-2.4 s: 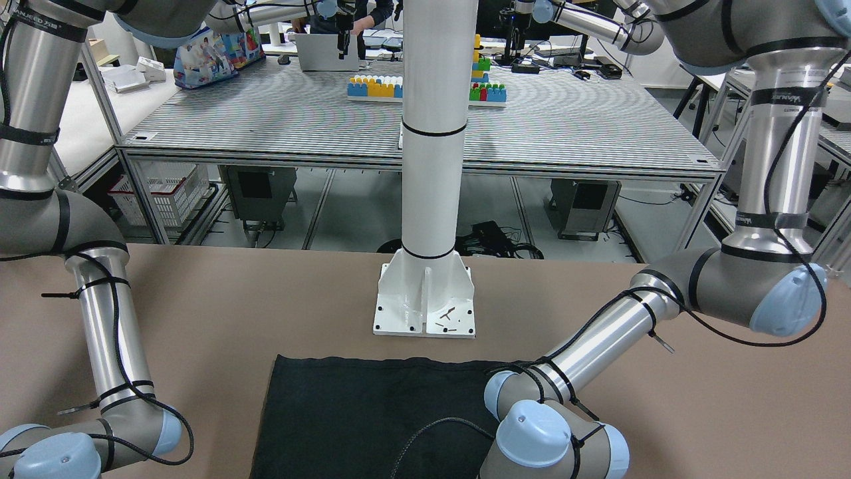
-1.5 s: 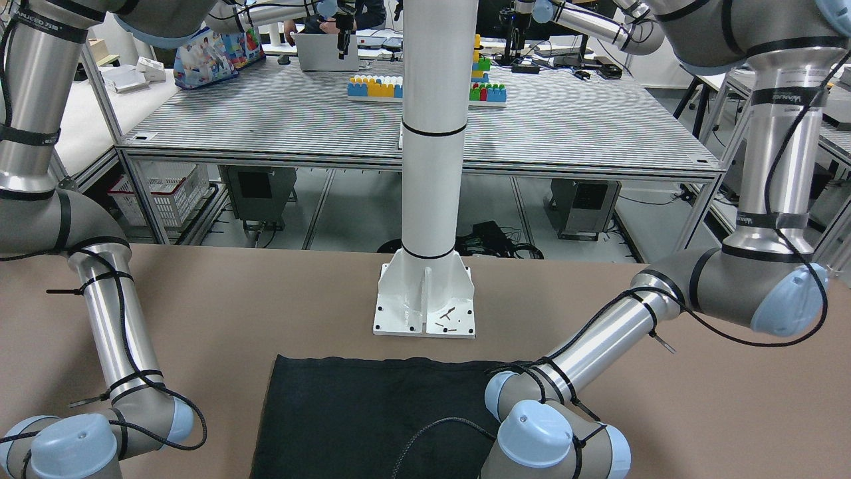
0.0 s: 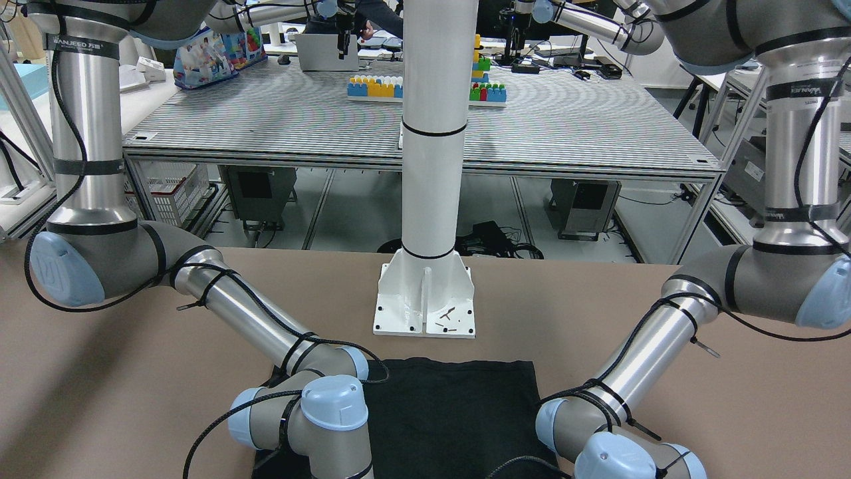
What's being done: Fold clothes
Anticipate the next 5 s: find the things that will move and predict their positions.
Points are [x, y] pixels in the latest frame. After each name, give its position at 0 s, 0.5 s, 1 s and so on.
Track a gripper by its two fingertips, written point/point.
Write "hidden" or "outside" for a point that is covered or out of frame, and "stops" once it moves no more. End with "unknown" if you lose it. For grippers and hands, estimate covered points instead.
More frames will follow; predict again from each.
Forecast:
left gripper: outside outside outside [303, 383]/[339, 382] [294, 364]/[328, 362] [285, 345]/[316, 342] [285, 345]/[316, 342] [285, 345]/[316, 342] [285, 345]/[316, 342] [282, 346]/[314, 345] [269, 356]/[299, 353]
right gripper: outside outside outside [549, 412]/[585, 420] [535, 379]/[568, 387] [521, 347]/[550, 355] [517, 353]/[543, 359] [518, 358]/[539, 363] [521, 362]/[535, 367] [524, 363]/[529, 365] [524, 362]/[528, 363]

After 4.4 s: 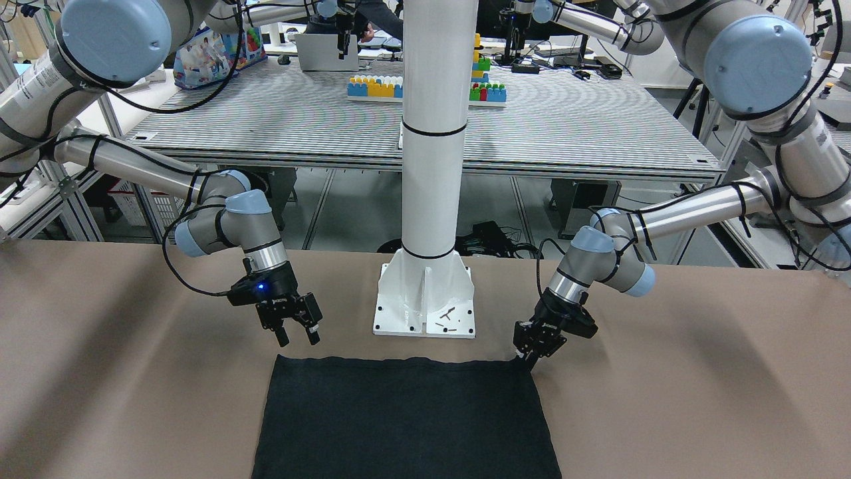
black T-shirt: [404, 420] [404, 420] [404, 420] [404, 420] [405, 421] [408, 425] [410, 429] [423, 402] [435, 372] [438, 378] [434, 407]
left gripper: [285, 345]/[316, 343] [272, 354]/[302, 352] [262, 362]/[288, 359] [271, 359]/[286, 358] [279, 358]/[284, 358] [276, 365]/[281, 365] [273, 373]/[278, 371] [290, 310]/[295, 309] [307, 253]/[312, 252] [312, 268]/[316, 267] [293, 329]/[298, 328]
right gripper: [524, 363]/[529, 366] [524, 362]/[529, 364] [524, 361]/[528, 362] [523, 361]/[527, 362] [526, 363]/[530, 364] [543, 374]/[547, 376] [559, 385]/[565, 388] [558, 322]/[562, 325] [556, 266]/[560, 269] [557, 295]/[561, 298] [569, 375]/[574, 378]

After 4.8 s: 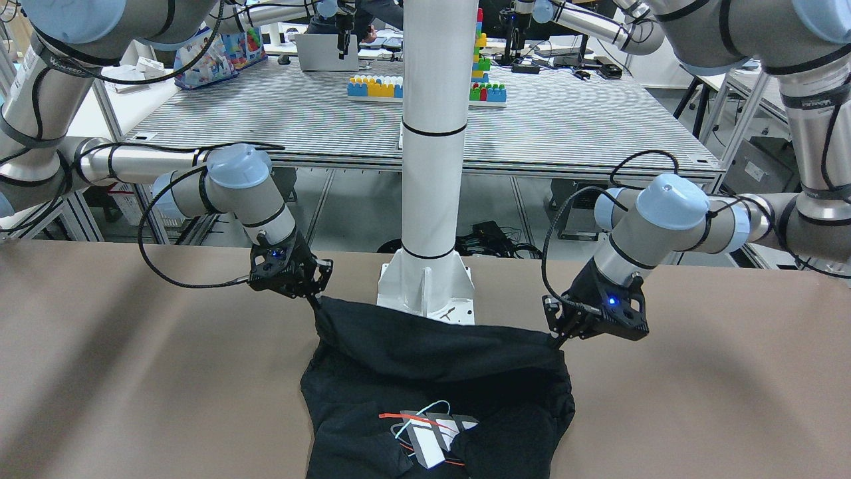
black T-shirt: [436, 398] [432, 417] [431, 428] [432, 431] stops
left gripper: [311, 299]/[316, 298] [274, 361]/[279, 360] [254, 402]/[267, 401] [248, 429]/[273, 429] [241, 456]/[280, 456] [236, 468]/[286, 468] [234, 464]/[292, 463] [239, 461]/[295, 458] stops
right gripper: [556, 342]/[560, 345] [584, 409]/[589, 413] outside outside outside outside [595, 442]/[643, 463] [578, 418]/[612, 440] [571, 416]/[591, 432] [575, 420]/[585, 428] [594, 442]/[599, 446]

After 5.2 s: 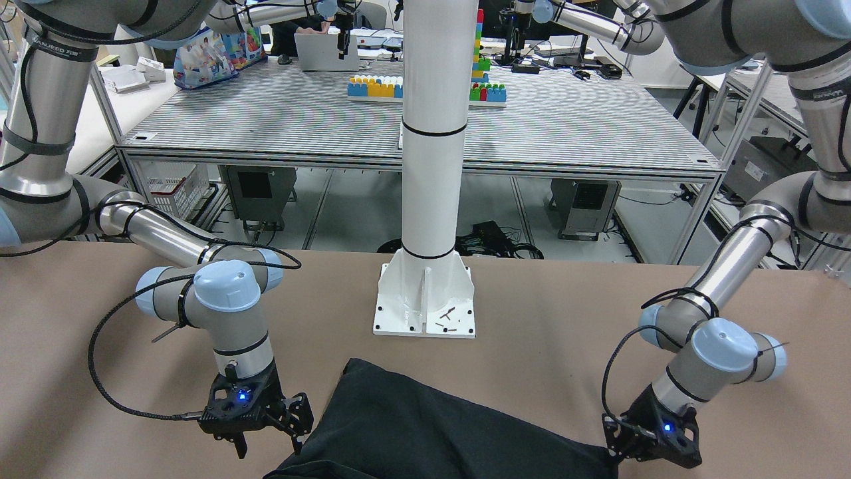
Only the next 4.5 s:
black T-shirt: [425, 436] [432, 442] [438, 448] [440, 449] [442, 450] [443, 451] [442, 450] [439, 448] [433, 443] [423, 435]
left gripper: [242, 458]/[298, 454] [242, 458]/[298, 454] [242, 458]/[298, 454] [264, 457]/[314, 458] [289, 457]/[334, 462] [315, 457]/[352, 465] [336, 457]/[364, 460] [350, 445]/[364, 445] [356, 428]/[363, 426] [352, 407]/[359, 404]

